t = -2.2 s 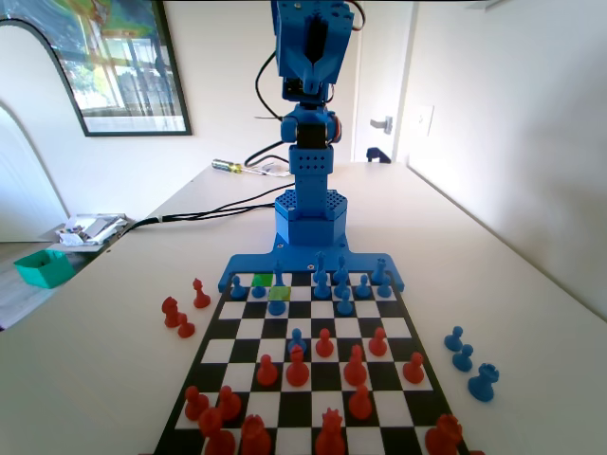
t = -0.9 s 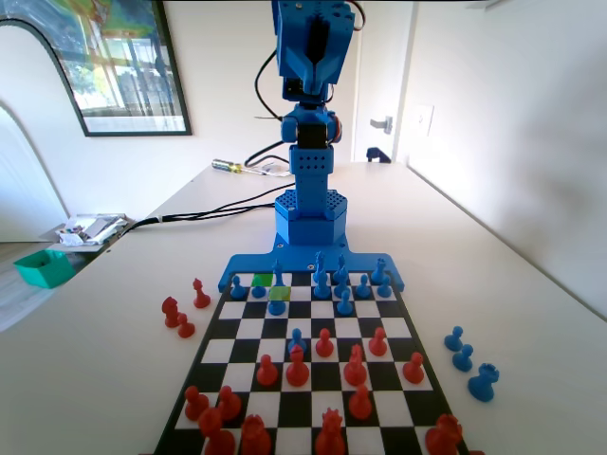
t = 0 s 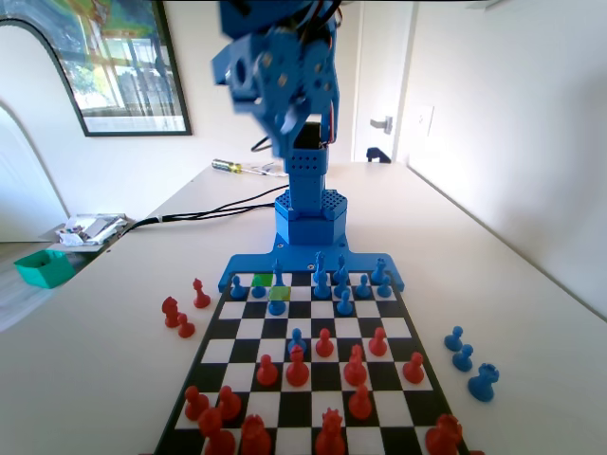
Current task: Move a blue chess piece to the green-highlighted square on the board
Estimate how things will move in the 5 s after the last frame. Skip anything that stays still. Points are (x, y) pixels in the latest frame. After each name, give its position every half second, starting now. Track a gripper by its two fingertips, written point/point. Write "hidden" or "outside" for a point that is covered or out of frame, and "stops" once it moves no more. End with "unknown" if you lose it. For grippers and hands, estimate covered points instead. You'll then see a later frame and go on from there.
blue chess king: (279, 280) (279, 280) (279, 280) (279, 280) (279, 280) (279, 280) (279, 280) (279, 280) (279, 280) (281, 275) (277, 256)
gripper: (277, 187)/(277, 187) (280, 218)/(289, 212) (269, 241)/(280, 233) (275, 270)/(285, 262) (278, 278)/(287, 270) (278, 282)/(288, 273) (278, 286)/(287, 277) (277, 291)/(287, 283) (276, 299)/(282, 293) (278, 299)/(281, 297) (276, 269)/(279, 267)

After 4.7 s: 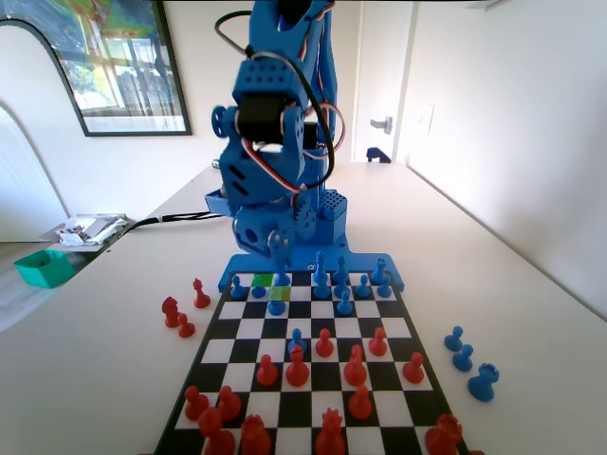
blue chess king: (282, 271) (271, 252) (256, 256) (258, 261) (259, 265) stops
gripper: (279, 287)/(282, 285) (269, 265)/(271, 262) (254, 274)/(257, 272) (263, 281)/(265, 279) (261, 282)/(269, 277) (250, 259)/(259, 253) (243, 187)/(247, 186) (271, 142)/(271, 142) (293, 130)/(293, 130) (302, 116)/(302, 116) (302, 116)/(302, 116)

